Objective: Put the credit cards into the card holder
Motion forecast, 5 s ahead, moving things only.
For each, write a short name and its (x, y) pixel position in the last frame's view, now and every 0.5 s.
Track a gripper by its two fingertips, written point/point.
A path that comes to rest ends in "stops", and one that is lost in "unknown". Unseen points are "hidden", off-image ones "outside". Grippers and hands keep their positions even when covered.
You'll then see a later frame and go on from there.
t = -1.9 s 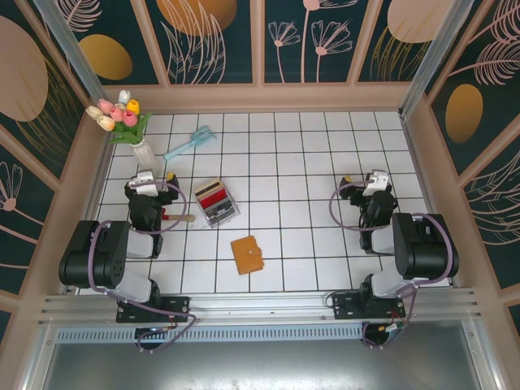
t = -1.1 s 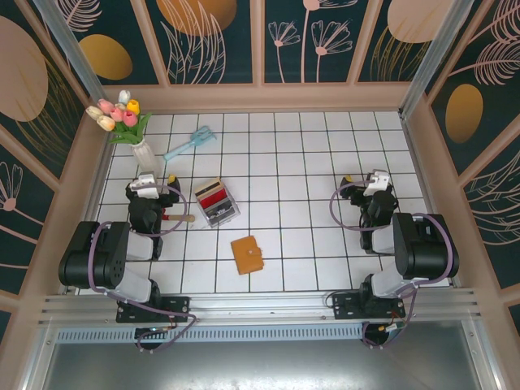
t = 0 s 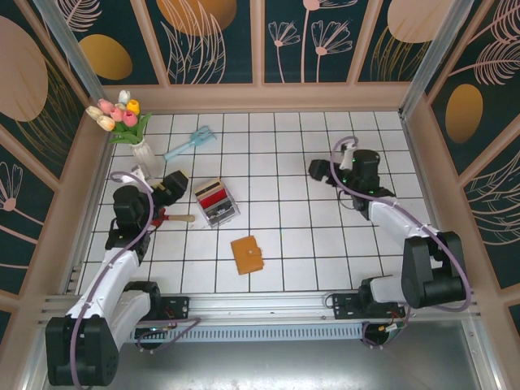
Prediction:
clear card stand with cards: (217, 203) (217, 203) (217, 203) (226, 200) (242, 193) (250, 188) (258, 184) stops
gold credit card with black stripe: (209, 188) (209, 188) (210, 188) (219, 185) (237, 178) (247, 174) (255, 171) stops
robot's left gripper: (167, 182)/(183, 173) (186, 215)/(202, 199) (192, 208)/(209, 193) (207, 209)/(223, 195) (236, 191)/(252, 179) (220, 199)/(235, 190) (218, 244)/(230, 236) (227, 251)/(238, 244) (236, 241)/(240, 238) (236, 240)/(240, 237) (227, 246)/(239, 239)
robot's right gripper: (313, 164)/(334, 169) (290, 181)/(311, 185) (292, 187)/(313, 195) (291, 188)/(313, 196) (292, 195)/(310, 202) (274, 221)/(284, 222) (259, 252)/(261, 252) (258, 256)/(260, 256) (258, 255)/(260, 255) (259, 245)/(263, 245) (260, 250)/(262, 250)

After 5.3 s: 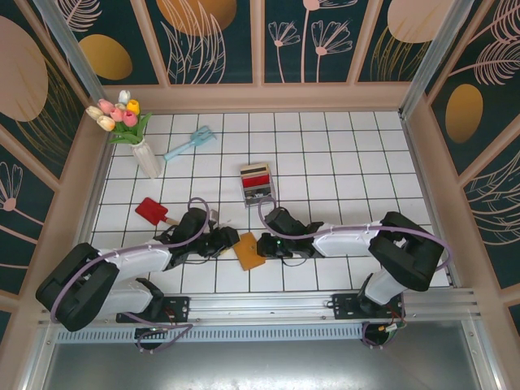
brown leather card holder: (249, 251) (250, 247) (251, 245) (250, 246) (250, 246) (250, 246) (255, 242) (263, 236) stops
robot's left gripper: (232, 245)/(240, 239) (238, 237)/(239, 237) (238, 237)/(239, 236) (236, 237)/(237, 236) (236, 238)/(237, 238) (237, 238)/(238, 237) (237, 238)/(238, 237) (230, 228)/(244, 221) (240, 228)/(255, 221) (249, 230)/(255, 228) (251, 230)/(254, 229)
robot's right gripper: (260, 250)/(262, 250) (257, 243)/(265, 243) (248, 241)/(260, 241) (263, 240)/(264, 240) (272, 233)/(285, 234) (253, 241)/(270, 239) (267, 238)/(269, 237) (279, 223)/(280, 223) (273, 223)/(274, 223) (276, 224)/(277, 224) (288, 225)/(288, 225)

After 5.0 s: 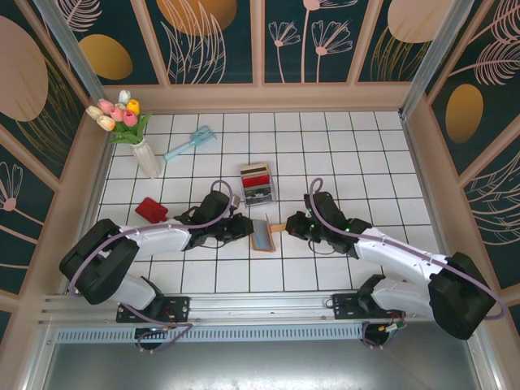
brown leather card holder: (263, 233) (274, 232) (267, 225) (269, 225) (272, 227) (275, 229) stops
robot's left gripper: (251, 230)/(254, 229) (255, 226)/(256, 226) (254, 220)/(254, 220) (253, 219)/(254, 219) (257, 220)/(257, 220) (258, 224)/(261, 223) (257, 225)/(266, 221) (256, 222)/(268, 217) (260, 220)/(264, 219) (257, 222)/(257, 222) (260, 218)/(260, 218)
robot's right gripper: (287, 225)/(288, 225) (304, 229)/(307, 230) (291, 200)/(297, 202) (263, 217)/(266, 217) (275, 230)/(278, 231) (273, 233)/(276, 234) (273, 233)/(275, 234) (270, 231)/(273, 232) (270, 230)/(272, 231) (280, 222)/(285, 223) (281, 229)/(285, 230)

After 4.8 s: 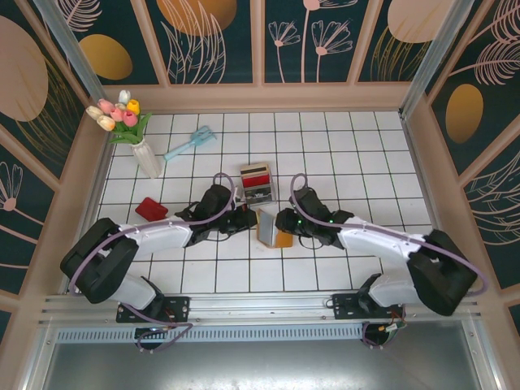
clear card stand with cards: (258, 184) (258, 184) (258, 184) (258, 184) (258, 184) (258, 184) (258, 184) (259, 184) (262, 185) (266, 190) (271, 194)
gold credit card with black stripe: (255, 171) (255, 171) (255, 171) (255, 171) (255, 171) (255, 171) (256, 171) (257, 171) (261, 173) (270, 178) (279, 184)
robot's left gripper: (258, 220)/(258, 220) (260, 222)/(260, 222) (254, 223)/(254, 223) (249, 225)/(250, 225) (218, 223)/(229, 217) (199, 225)/(210, 217) (219, 207)/(232, 197) (236, 197)/(248, 184) (247, 186)/(259, 174) (258, 177)/(271, 166) (243, 175)/(257, 165)
robot's right gripper: (279, 220)/(285, 222) (278, 229)/(283, 230) (284, 209)/(290, 211) (262, 226)/(272, 228) (254, 231)/(271, 231) (249, 228)/(270, 226) (257, 184)/(278, 186) (262, 154)/(280, 157) (260, 155)/(270, 158) (277, 179)/(288, 183) (281, 172)/(296, 172)

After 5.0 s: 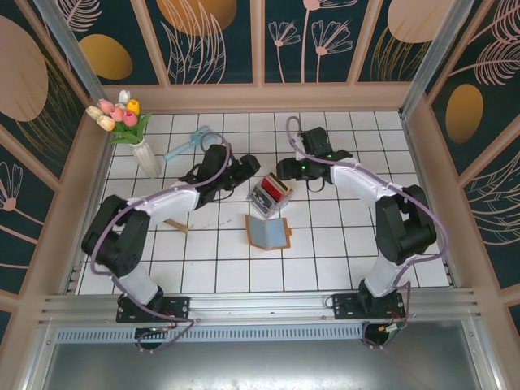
gold credit card with black stripe: (279, 184) (279, 184) (279, 184) (279, 184) (279, 184) (280, 184) (280, 183) (281, 182) (281, 181) (282, 182) (284, 206)
robot's left gripper: (242, 175)/(257, 165) (241, 193)/(252, 185) (244, 199)/(255, 191) (245, 200)/(255, 192) (245, 200)/(255, 192) (245, 200)/(255, 192) (245, 199)/(255, 192) (245, 200)/(255, 192) (245, 199)/(255, 192) (242, 193)/(255, 184) (239, 217)/(254, 210)
robot's right gripper: (280, 172)/(296, 171) (274, 178)/(290, 172) (274, 179)/(292, 173) (276, 179)/(291, 173) (277, 179)/(290, 173) (279, 177)/(290, 173) (281, 176)/(287, 174) (284, 173)/(288, 171) (284, 168)/(285, 168) (284, 164)/(284, 164) (290, 206)/(290, 206)

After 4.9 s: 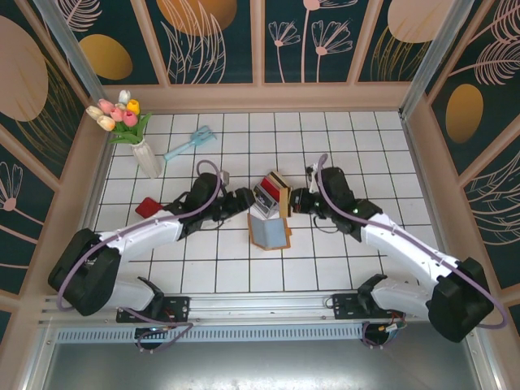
gold credit card with black stripe: (285, 202) (278, 219) (273, 229) (272, 228) (272, 227) (269, 232) (267, 233) (266, 234) (260, 234) (254, 234) (249, 234)
robot's left gripper: (239, 206)/(254, 198) (240, 227)/(249, 223) (242, 232)/(245, 231) (241, 234)/(243, 233) (241, 234)/(243, 233) (242, 233)/(244, 233) (241, 233)/(243, 232) stops
robot's right gripper: (291, 196)/(291, 196) (277, 218)/(277, 218) (278, 224)/(278, 224) (276, 227)/(276, 227) (279, 221)/(279, 221) (275, 227)/(275, 228) (272, 227)/(273, 227) (273, 229)/(273, 229) (266, 228)/(266, 228) (256, 227)/(256, 228) (255, 230)/(260, 232)

